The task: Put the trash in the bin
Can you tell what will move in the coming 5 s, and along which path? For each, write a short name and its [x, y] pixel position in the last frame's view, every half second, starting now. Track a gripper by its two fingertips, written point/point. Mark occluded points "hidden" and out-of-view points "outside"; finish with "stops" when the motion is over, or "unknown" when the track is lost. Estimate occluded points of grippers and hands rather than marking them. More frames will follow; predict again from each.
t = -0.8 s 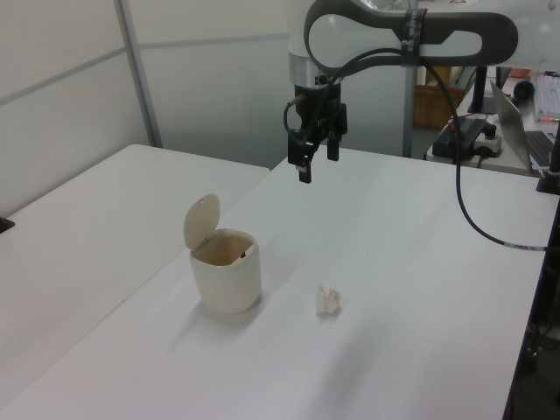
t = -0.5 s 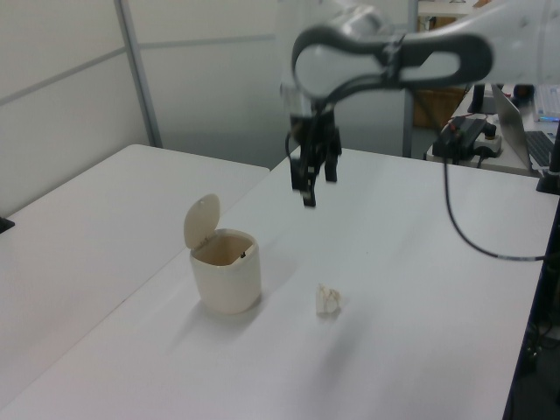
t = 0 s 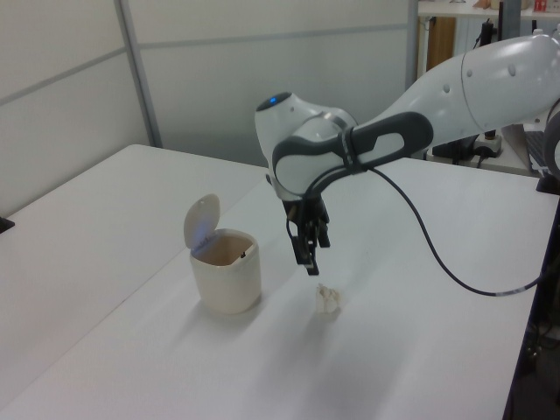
crumpled white paper: [328, 299] [328, 299] [327, 298] [278, 251] hidden hidden hidden hidden hidden hidden hidden
gripper: [325, 248]/[314, 274] [329, 276]/[321, 302] [326, 293]/[322, 307] [287, 240]/[283, 249] [238, 237]/[230, 248] [249, 227]/[226, 249] [297, 194]/[272, 216] [341, 173]/[316, 195] [351, 163]/[325, 184] stops

